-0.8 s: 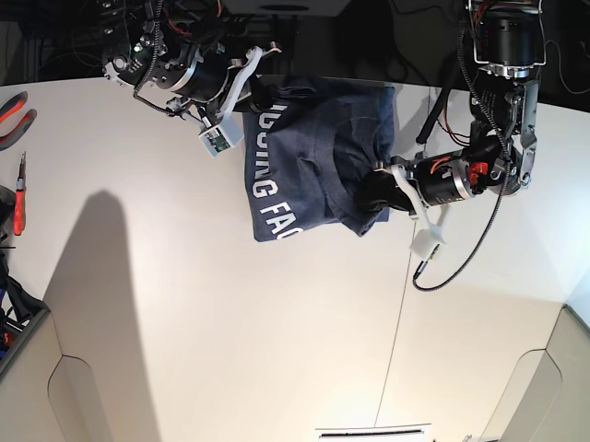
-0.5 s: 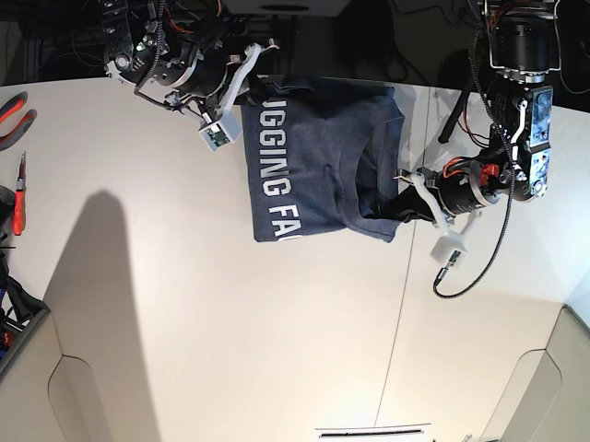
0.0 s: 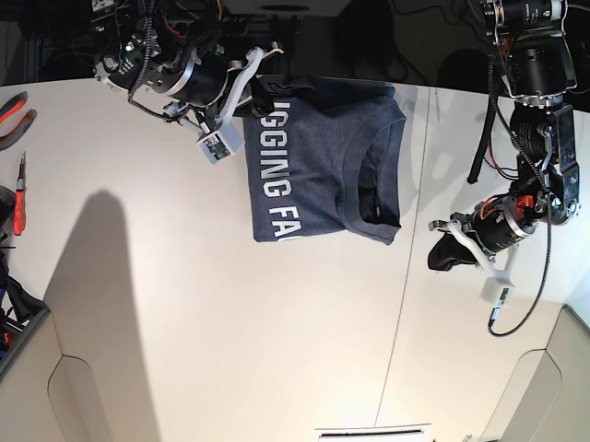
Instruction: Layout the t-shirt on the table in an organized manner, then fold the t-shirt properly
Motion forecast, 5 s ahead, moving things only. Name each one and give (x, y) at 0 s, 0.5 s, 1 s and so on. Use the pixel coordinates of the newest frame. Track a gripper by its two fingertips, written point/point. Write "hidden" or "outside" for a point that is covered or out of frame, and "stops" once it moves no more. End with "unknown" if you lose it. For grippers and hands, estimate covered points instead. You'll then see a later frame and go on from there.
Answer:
navy t-shirt with white lettering: (323, 158) (323, 158) (274, 188) (226, 218) (177, 227) (127, 205) (87, 188) stops
robot's left gripper: (429, 256)/(428, 255) (445, 264)/(445, 264) (446, 264)/(445, 264) (446, 264)/(445, 264) (445, 265)/(444, 265) (447, 284)/(446, 284) (536, 282)/(535, 282) (539, 45)/(539, 45) outside (386, 2)/(386, 1) unknown
robot's right gripper: (268, 115)/(268, 115) (299, 192)/(299, 192) (311, 172)/(311, 172) (222, 209)/(222, 209) (97, 186)/(97, 186) (61, 202)/(61, 202) (18, 214)/(18, 214) (68, 29)/(67, 29) outside outside unknown

